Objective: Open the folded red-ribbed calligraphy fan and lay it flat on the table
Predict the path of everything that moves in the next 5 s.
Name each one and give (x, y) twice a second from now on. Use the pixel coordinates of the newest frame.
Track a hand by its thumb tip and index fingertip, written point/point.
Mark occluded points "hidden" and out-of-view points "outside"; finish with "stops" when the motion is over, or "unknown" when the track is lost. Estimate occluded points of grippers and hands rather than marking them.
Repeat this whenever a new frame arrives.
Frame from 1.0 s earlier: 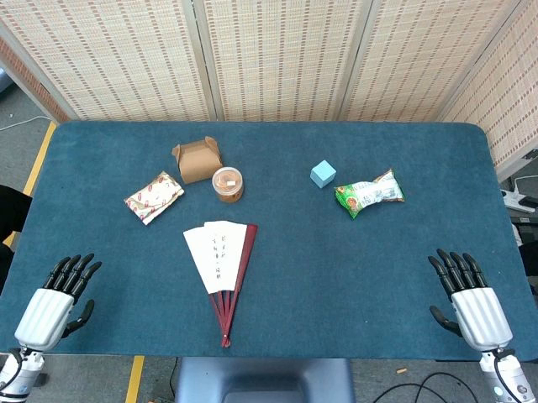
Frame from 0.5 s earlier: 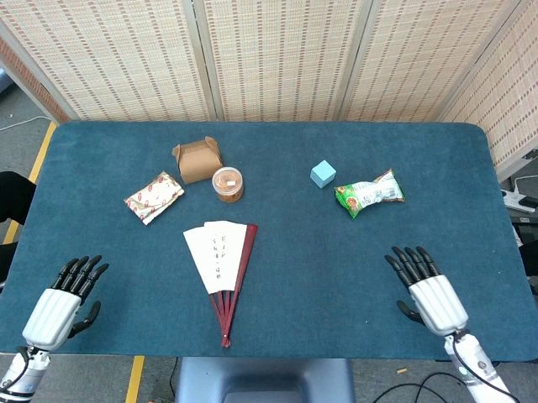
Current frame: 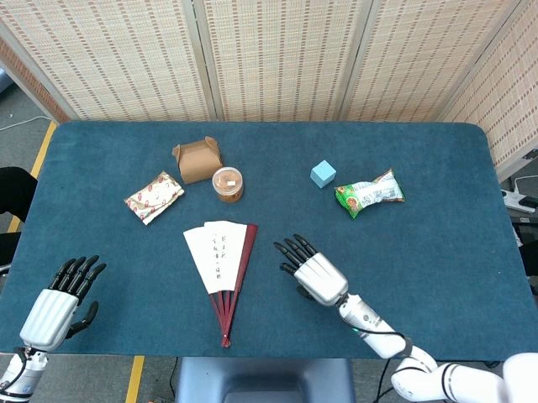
red-ribbed calligraphy fan: (222, 267) (222, 267) (221, 266) (219, 263) (222, 256) (216, 250) (199, 250) (194, 250) (192, 250) (191, 249) (204, 237)
left robot hand: (96, 302)/(106, 264) (90, 300)/(99, 262) (87, 297)/(95, 259) (86, 296)/(95, 258) (96, 297)/(104, 264) (125, 289)/(133, 259) (157, 274)/(163, 237) (177, 265)/(176, 230) (184, 261)/(182, 234) (180, 259)/(177, 243) (165, 253)/(166, 239)
right robot hand: (298, 287)/(281, 266) (246, 272)/(239, 263) (234, 273)/(226, 263) (231, 271)/(222, 260) (228, 263)/(219, 252) (219, 254)/(209, 238) (208, 250)/(199, 231) (203, 250)/(194, 230) (204, 249)/(196, 229) (206, 246)/(200, 227) (220, 241)/(214, 222)

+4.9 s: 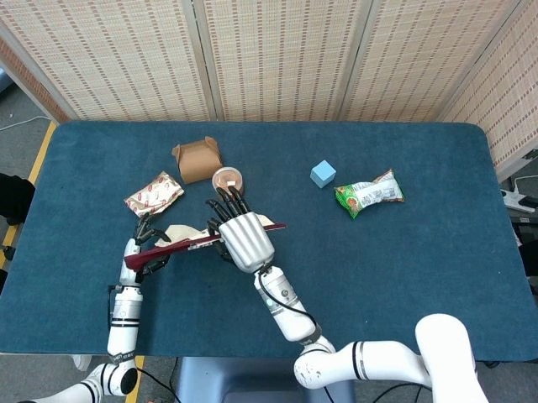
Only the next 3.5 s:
red-ribbed calligraphy fan: (200, 238) (220, 233) (224, 224) (215, 222) (227, 241) (239, 269) (252, 279) (260, 281)
left robot hand: (169, 255)/(170, 240) (150, 244)/(150, 234) (139, 239)/(136, 225) (128, 234)/(123, 218) (128, 246)/(131, 228) (126, 255)/(120, 224) (127, 258)/(118, 223) (128, 259)/(119, 224)
right robot hand: (215, 242)/(208, 222) (239, 240)/(234, 221) (256, 238)/(249, 219) (260, 249)/(251, 232) (289, 271)/(278, 254) (307, 283)/(288, 258) (331, 285)/(313, 258) (348, 285)/(332, 259)

